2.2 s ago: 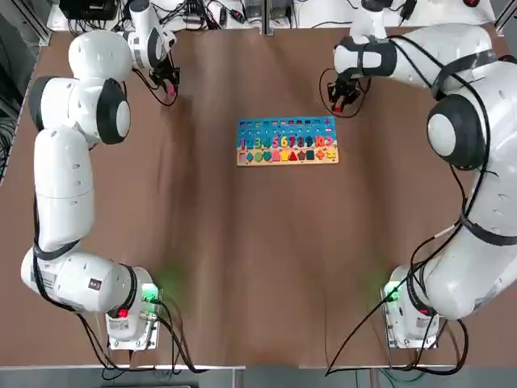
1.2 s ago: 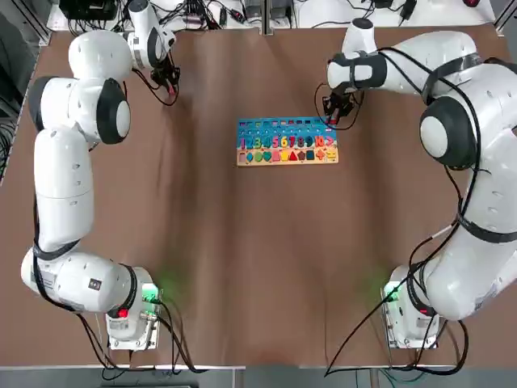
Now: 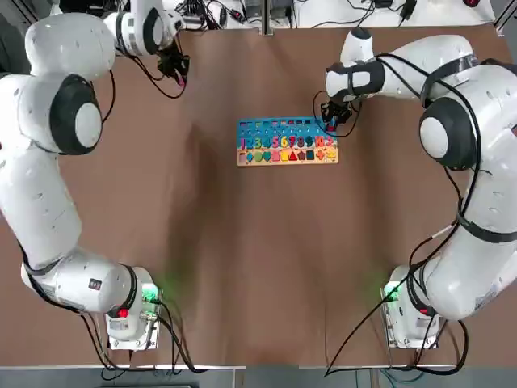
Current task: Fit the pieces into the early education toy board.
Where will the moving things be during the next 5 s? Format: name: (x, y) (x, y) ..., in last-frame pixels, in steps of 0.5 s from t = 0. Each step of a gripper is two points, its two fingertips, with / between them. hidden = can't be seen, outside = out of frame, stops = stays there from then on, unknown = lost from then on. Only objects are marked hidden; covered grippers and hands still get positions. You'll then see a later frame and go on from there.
pink rectangle piece: (182, 82) (204, 99) (226, 117) (236, 131) (238, 142) (238, 145) (239, 147) (240, 147) stops
left gripper: (179, 83)/(186, 81) (201, 101)/(208, 99) (223, 120)/(231, 118) (233, 134)/(241, 133) (234, 145)/(242, 143) (235, 147)/(243, 146) (236, 149)/(243, 148) (237, 149)/(244, 148) stops

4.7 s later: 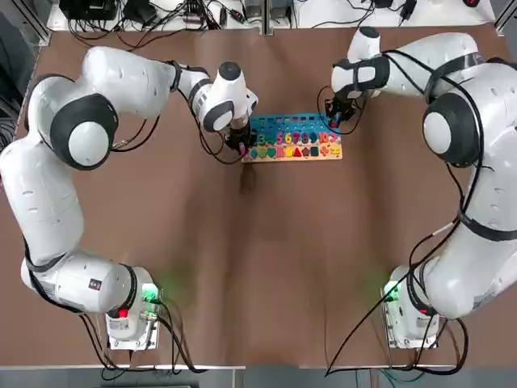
right gripper: (329, 124)/(338, 126) (329, 124)/(339, 126) (329, 124)/(340, 126) (329, 112)/(343, 116) (358, 81)/(376, 84) (397, 59)/(421, 59) (429, 45)/(459, 45) (441, 39)/(471, 38) (440, 37)/(471, 36) (444, 32)/(476, 31) (448, 28)/(479, 28)

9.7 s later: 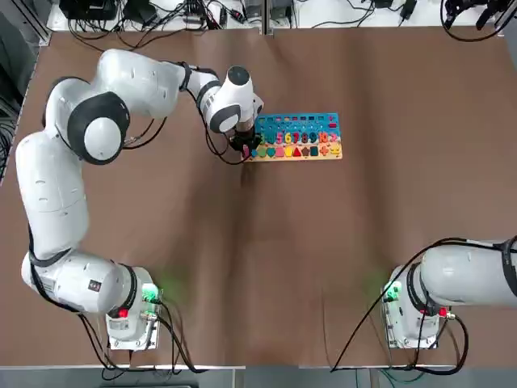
left gripper: (242, 152)/(250, 150) (242, 152)/(250, 151) (242, 153)/(250, 151) (242, 153)/(250, 151) (242, 153)/(250, 151) (242, 153)/(250, 151) (241, 153)/(251, 151) (241, 152)/(251, 150) (241, 149)/(251, 148) (241, 142)/(252, 141) (233, 124)/(246, 122)

